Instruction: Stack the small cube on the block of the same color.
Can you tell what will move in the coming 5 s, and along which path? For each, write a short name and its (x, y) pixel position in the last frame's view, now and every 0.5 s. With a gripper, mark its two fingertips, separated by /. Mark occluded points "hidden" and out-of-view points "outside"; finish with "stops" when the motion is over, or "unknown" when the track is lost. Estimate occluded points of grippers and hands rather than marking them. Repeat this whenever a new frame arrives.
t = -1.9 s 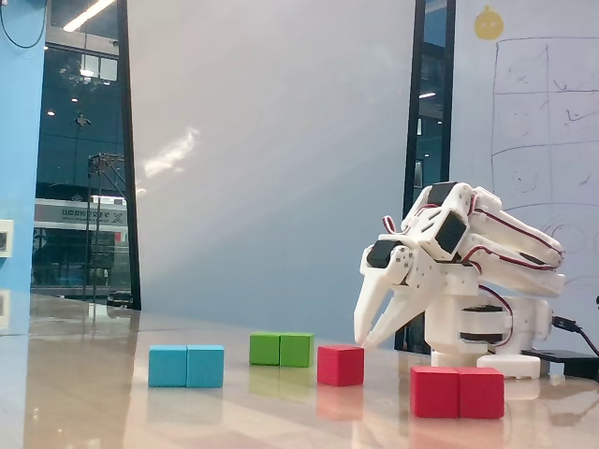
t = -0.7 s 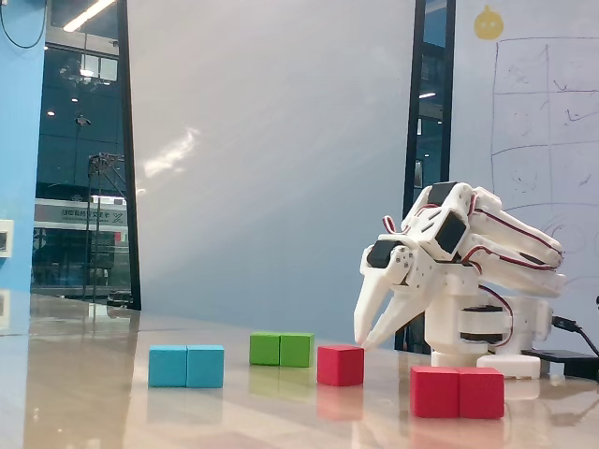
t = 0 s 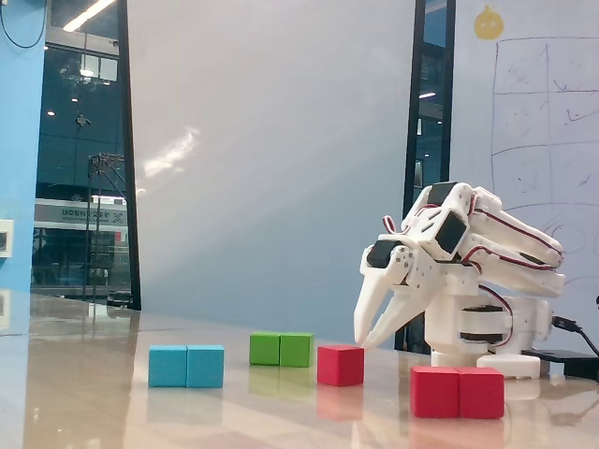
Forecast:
gripper: (364, 346)/(364, 346) (364, 346)/(364, 346) (364, 346)/(364, 346) (361, 317)/(361, 317) (305, 246)/(305, 246) (308, 276)/(308, 276) (343, 302)/(336, 301) (361, 320)/(332, 324) (366, 322)/(321, 330) (361, 347)/(319, 361) (349, 346)/(301, 358)

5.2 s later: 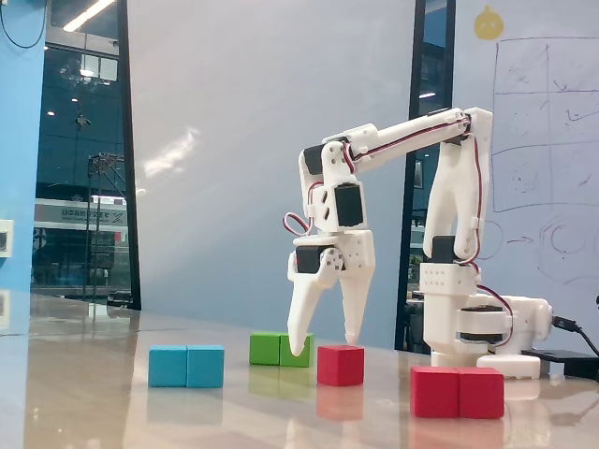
red cube: (341, 365) (341, 365) (341, 365) (341, 365) (342, 365) (343, 365) (339, 360) (336, 355) (372, 310) (417, 256) (472, 273)
gripper: (349, 346)/(301, 358) (355, 344)/(308, 357) (356, 357)/(309, 369) (358, 362)/(311, 376) (359, 364)/(318, 378) (354, 367)/(328, 375) (351, 368)/(328, 374) (351, 368)/(328, 373) (305, 308)/(282, 300) (413, 272)/(410, 256) (463, 287)/(469, 272)

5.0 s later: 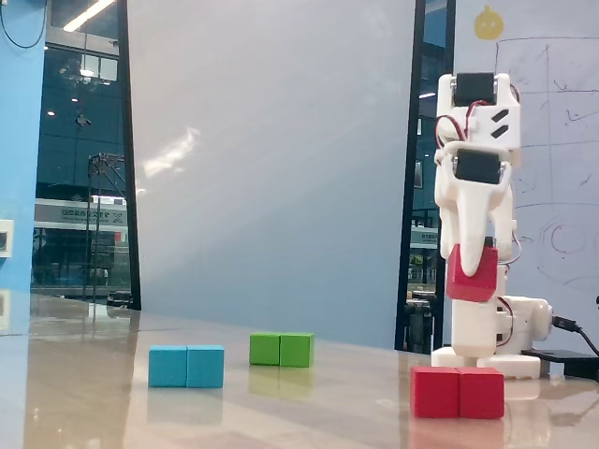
red cube: (472, 273) (470, 311) (450, 326) (443, 333) (443, 333) (444, 341) (445, 345) stops
gripper: (463, 287)/(469, 272) (461, 322)/(469, 314) (436, 344)/(440, 339) (435, 344)/(439, 339) (437, 345)/(440, 341) (437, 347)/(440, 343) (437, 357)/(441, 356) stops

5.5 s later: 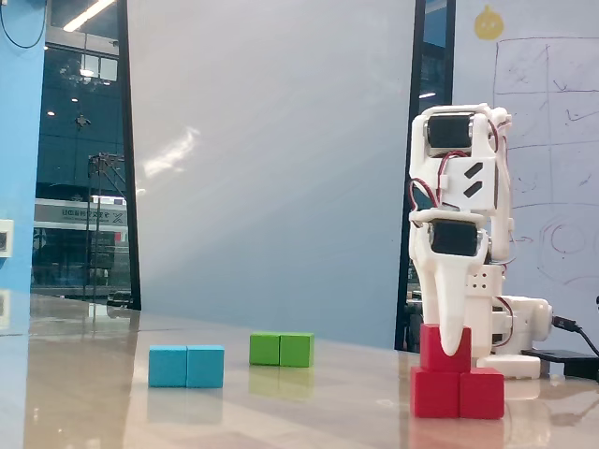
gripper: (437, 354)/(448, 353) (439, 340)/(464, 340) (404, 328)/(404, 321) (336, 309)/(282, 289) (331, 298)/(307, 283) (358, 318)/(358, 317) (368, 334)/(368, 334) (369, 340)/(369, 340) stops

